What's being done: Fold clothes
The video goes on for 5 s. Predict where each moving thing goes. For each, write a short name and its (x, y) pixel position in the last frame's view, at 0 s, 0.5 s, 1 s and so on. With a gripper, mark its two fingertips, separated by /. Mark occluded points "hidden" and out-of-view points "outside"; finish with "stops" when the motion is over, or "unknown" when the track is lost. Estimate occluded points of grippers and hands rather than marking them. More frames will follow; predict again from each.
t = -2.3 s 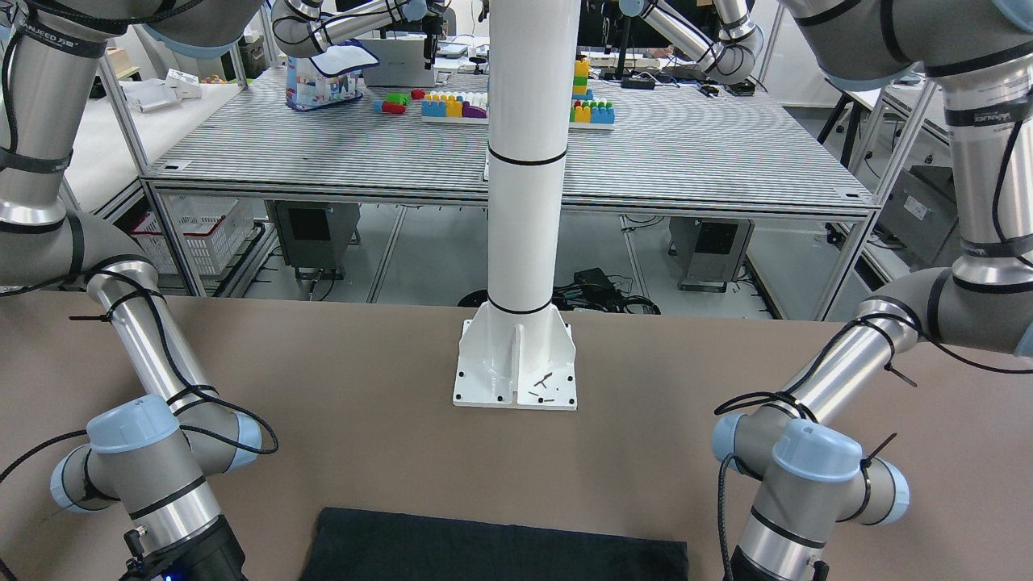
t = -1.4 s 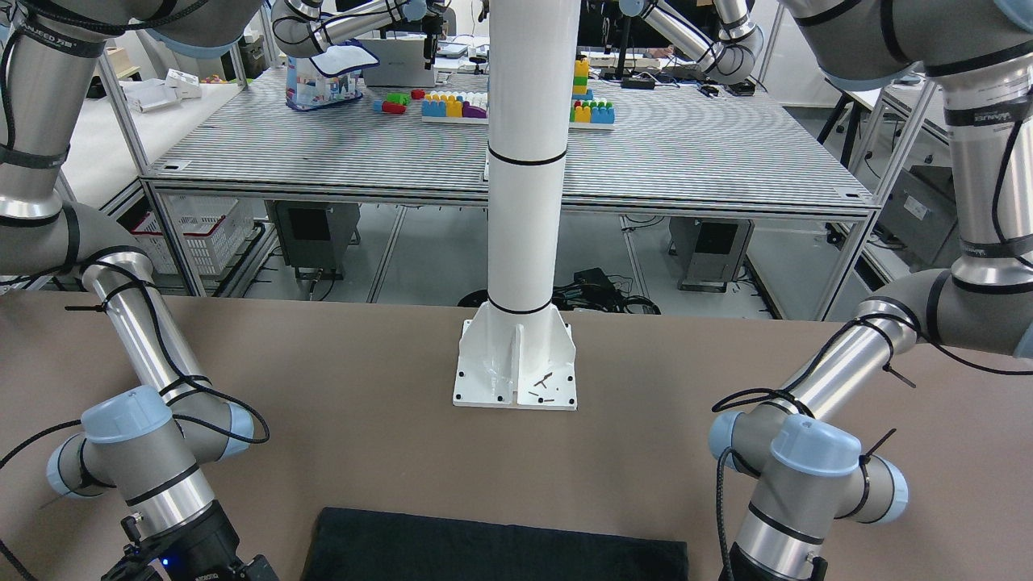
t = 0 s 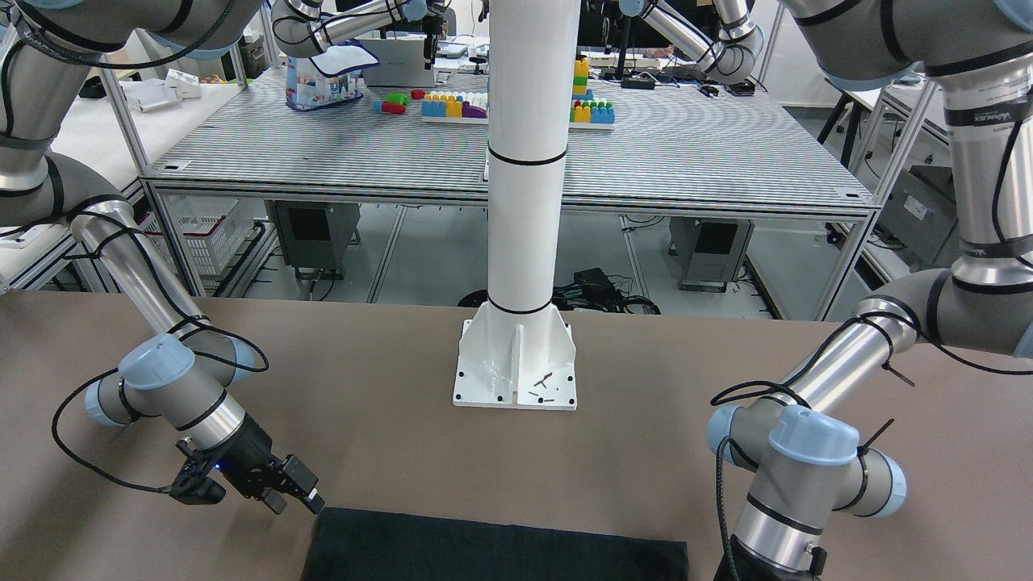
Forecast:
dark folded garment: (492, 554) (492, 554) (492, 554) (492, 554) (491, 551) (487, 544) (483, 526) stops
left gripper: (321, 510)/(281, 512) (336, 517)/(298, 517) (340, 517)/(314, 518) (341, 516)/(329, 518) (352, 503)/(348, 506) (376, 474)/(371, 477) (419, 420)/(414, 422) (437, 404)/(421, 406) (436, 416)/(402, 419) (428, 431)/(387, 435) (415, 447)/(374, 454)

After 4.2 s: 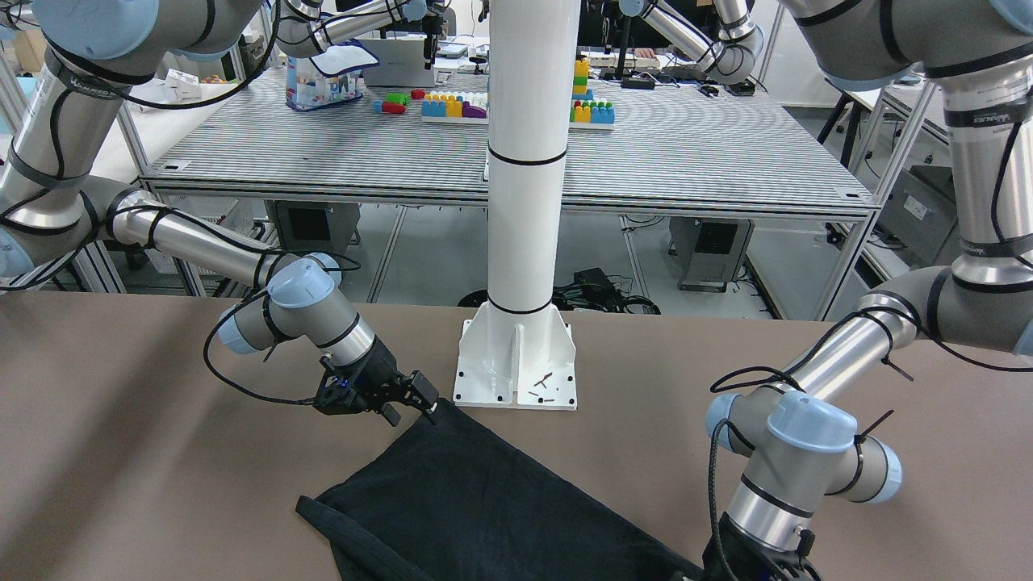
left gripper: (436, 420)/(395, 423) (424, 436)/(383, 441) (411, 452)/(370, 460) (405, 462)/(363, 470) (401, 468)/(359, 475) stops
right gripper: outside outside (689, 571)/(739, 579) (687, 570)/(737, 579) (684, 569)/(734, 578) (689, 572)/(721, 578) (697, 576)/(705, 579) outside outside outside outside

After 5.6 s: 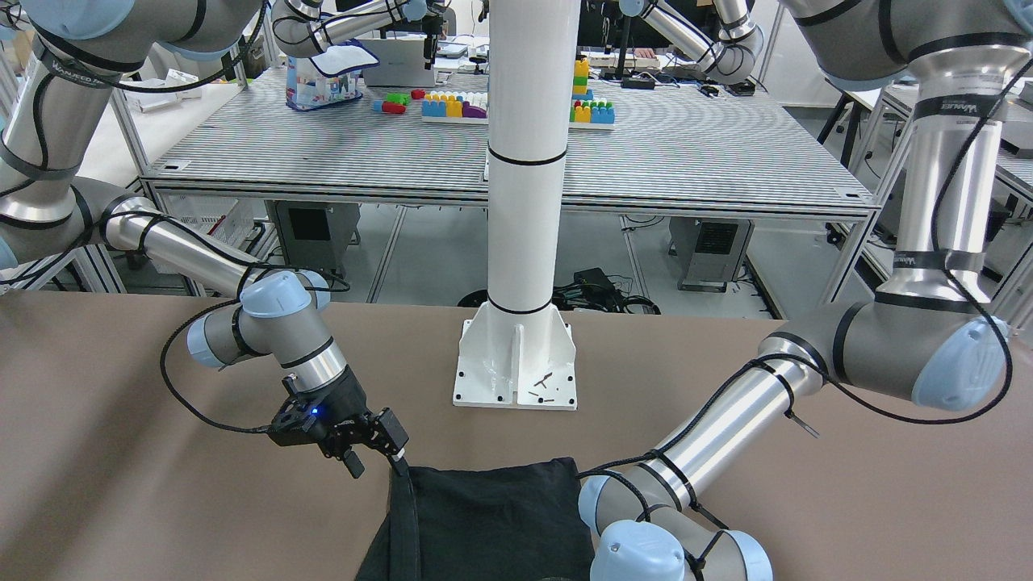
left gripper: (402, 473)/(357, 476) (402, 473)/(357, 477) (404, 481)/(355, 486) (407, 494)/(351, 500) (403, 509)/(340, 516) (410, 494)/(356, 501) (418, 478)/(375, 485) (418, 469)/(386, 474) (411, 466)/(391, 469) (405, 462)/(397, 463) (394, 462)/(389, 462)

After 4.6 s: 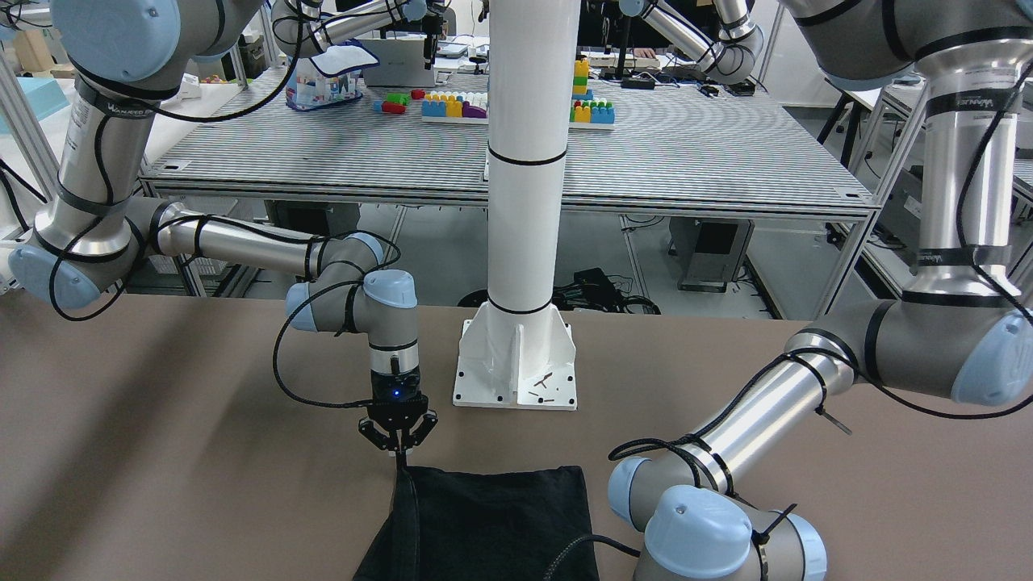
dark folded garment: (481, 533) (479, 529) (470, 523) (463, 518) (461, 519) (457, 522) (454, 521) (451, 518) stops
left gripper: (403, 462)/(399, 462) (391, 460)/(386, 460) (394, 437)/(388, 438) (393, 421)/(387, 424) (367, 449)/(361, 452) (353, 466)/(347, 470) (350, 464)/(344, 467) (353, 446)/(347, 450) (357, 441)/(345, 445) (363, 455)/(337, 459) (369, 468)/(329, 474)

